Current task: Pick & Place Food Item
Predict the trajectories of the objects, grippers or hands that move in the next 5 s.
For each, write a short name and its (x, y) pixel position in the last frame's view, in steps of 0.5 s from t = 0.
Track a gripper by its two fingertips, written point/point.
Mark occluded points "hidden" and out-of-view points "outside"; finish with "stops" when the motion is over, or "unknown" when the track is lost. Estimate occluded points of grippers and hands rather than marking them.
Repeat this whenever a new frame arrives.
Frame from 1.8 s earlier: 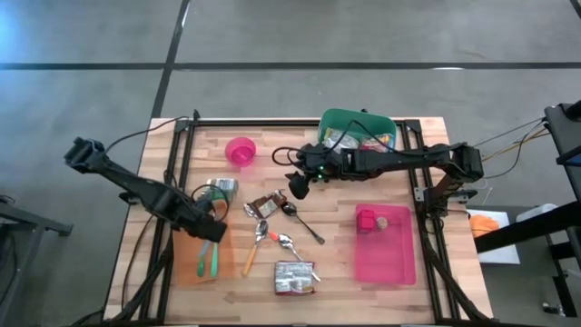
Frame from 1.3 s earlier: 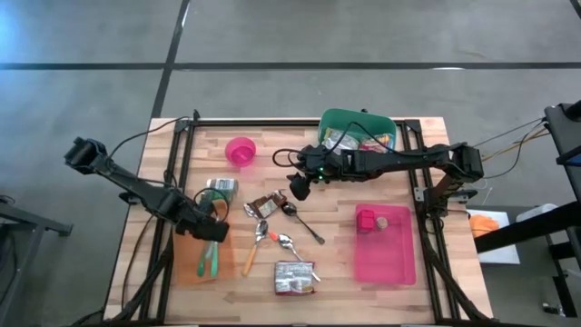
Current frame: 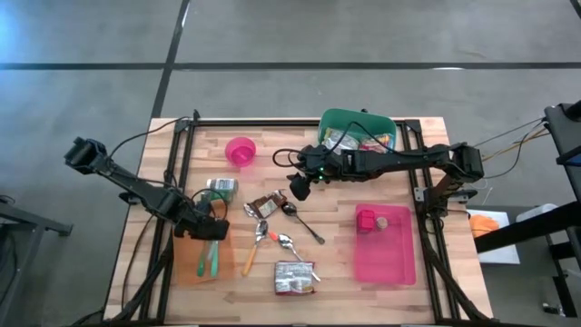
white-capped spice jar: (222, 185) (222, 185) (222, 185) (222, 185) (222, 185) (222, 185) (222, 185) (223, 185) (224, 185) (226, 182) (235, 180)
robot's left gripper: (213, 239)/(216, 239) (214, 243)/(225, 243) (215, 225)/(225, 230) (205, 190)/(213, 197) (202, 174)/(210, 187) (207, 168)/(210, 183) (205, 173)/(207, 189) (212, 172)/(214, 188) (214, 174)/(214, 188) (214, 177)/(214, 186) (221, 177)/(223, 186)
robot's right gripper: (287, 177)/(295, 167) (287, 178)/(295, 167) (287, 178)/(295, 167) (287, 179)/(295, 169) (287, 181)/(294, 170) (287, 183)/(294, 172) (287, 183)/(294, 173) (288, 184)/(295, 173) (288, 184)/(295, 173) (288, 186)/(294, 174) (283, 189)/(285, 174)

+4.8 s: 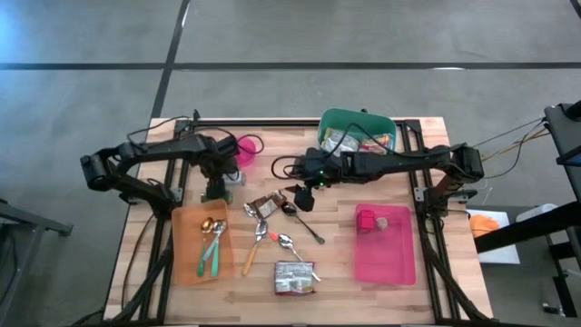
white-capped spice jar: (230, 180) (244, 181) (260, 183) (263, 178) (267, 177) (265, 178) (263, 183) (263, 187) (264, 190) stops
robot's left gripper: (219, 175)/(220, 185) (232, 183)/(234, 190) (251, 185)/(249, 193) (252, 186)/(255, 191) (258, 188)/(262, 191) (255, 190)/(260, 192) (249, 193)/(254, 196) (249, 198)/(252, 202) stops
robot's right gripper: (285, 189)/(289, 175) (281, 195)/(279, 178) (277, 191)/(274, 174) (281, 191)/(277, 175) (285, 183)/(279, 171) (275, 180)/(268, 169) (274, 186)/(265, 174) (275, 189)/(266, 178) (274, 189)/(267, 179) (275, 185)/(269, 177) (276, 191)/(267, 177)

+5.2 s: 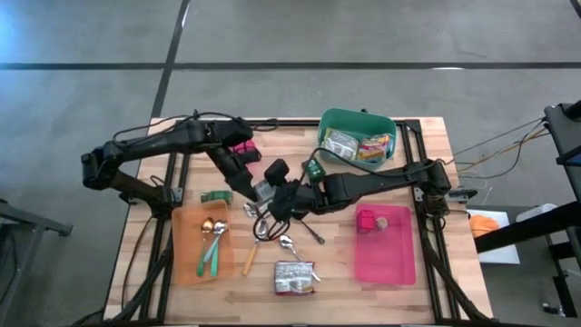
white-capped spice jar: (267, 189) (267, 188) (270, 181) (276, 167) (285, 150) (292, 136) (289, 131) (280, 130) (277, 133) (271, 149) (264, 165)
robot's left gripper: (252, 198)/(255, 201) (253, 199)/(255, 202) (254, 193)/(255, 199) (248, 159)/(246, 170) (246, 133)/(246, 148) (267, 117)/(262, 136) (290, 120)/(287, 140) (292, 129)/(285, 148) (290, 134)/(286, 145) (279, 145)/(275, 154) (270, 167)/(265, 175)
robot's right gripper: (276, 190)/(267, 175) (276, 184)/(270, 175) (276, 184)/(273, 173) (280, 193)/(279, 179) (287, 167)/(291, 154) (292, 151)/(294, 140) (285, 147)/(287, 136) (273, 149)/(275, 139) (272, 151)/(274, 140) (271, 160)/(275, 141) (278, 163)/(284, 144)

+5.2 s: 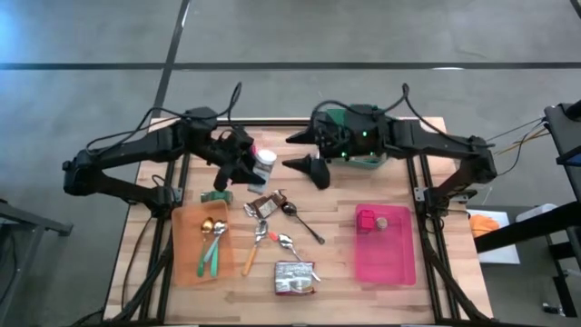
white-capped spice jar: (261, 172) (266, 176) (269, 178) (268, 179) (276, 180) (289, 180) (319, 176) (356, 199) (371, 217) (370, 231) (369, 245)
robot's left gripper: (269, 173)/(265, 181) (276, 177)/(273, 185) (275, 181)/(272, 189) (274, 182)/(270, 190) (274, 182)/(271, 190) (276, 179)/(269, 194) (267, 180)/(262, 192) (266, 175)/(261, 186) (266, 169)/(262, 180) stops
robot's right gripper: (283, 164)/(286, 143) (275, 168)/(279, 152) (273, 181)/(276, 165) (271, 180)/(273, 168) (271, 178)/(273, 169) (281, 177)/(283, 168) (319, 178)/(326, 168) (348, 202)/(356, 193) (374, 230)/(384, 223) (368, 249)/(374, 238) (366, 253)/(368, 240)

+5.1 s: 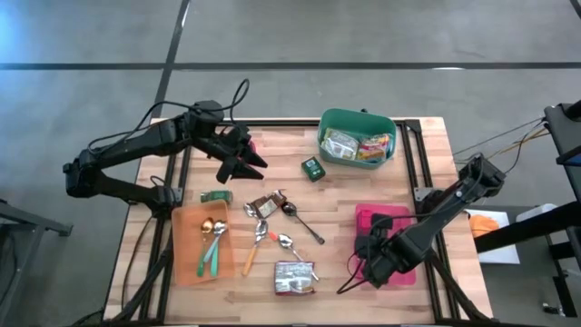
black spoon: (301, 222) (301, 222) (301, 222) (301, 222) (301, 222) (301, 222) (301, 222) (302, 221) (303, 219) (305, 217) (303, 209)
robot's left gripper: (267, 167)/(263, 178) (267, 167)/(262, 178) (267, 167)/(262, 178) (266, 168)/(262, 179) (264, 170)/(260, 181) (245, 177)/(245, 186) (233, 173)/(235, 183) stops
robot's right gripper: (366, 252)/(368, 240) (362, 252)/(364, 240) (361, 257)/(364, 236) (361, 256)/(366, 233) (349, 230)/(362, 210) (320, 202)/(334, 184) (302, 212)/(313, 195) (294, 222)/(304, 205) (294, 218)/(301, 207) (300, 218)/(304, 212) (300, 211)/(300, 211)

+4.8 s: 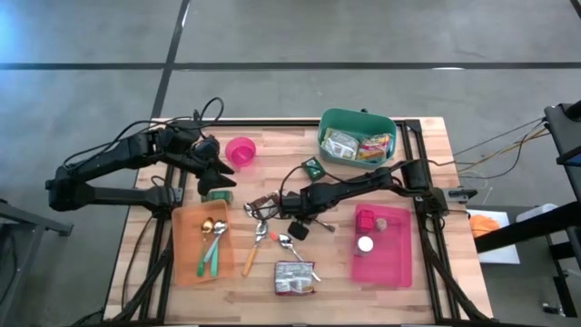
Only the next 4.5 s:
black spoon: (306, 215) (301, 194) (286, 161) (274, 141) (270, 140) (268, 143) (268, 143) (261, 144) (242, 162) (229, 186)
robot's left gripper: (234, 173)/(236, 185) (235, 172)/(237, 182) (247, 151)/(247, 163) (268, 153)/(266, 164) (278, 156)/(275, 168) (277, 161)/(276, 162) (276, 162)/(276, 163) (271, 162)/(271, 162) (246, 178)/(246, 178) (218, 206)/(218, 206)
robot's right gripper: (303, 215)/(303, 214) (297, 196)/(297, 196) (280, 152)/(281, 152) (270, 136)/(270, 136) (266, 140)/(266, 140) (265, 142)/(265, 142) (264, 142)/(265, 142) (260, 151)/(266, 141) (269, 149)/(278, 137) (289, 149)/(301, 140)

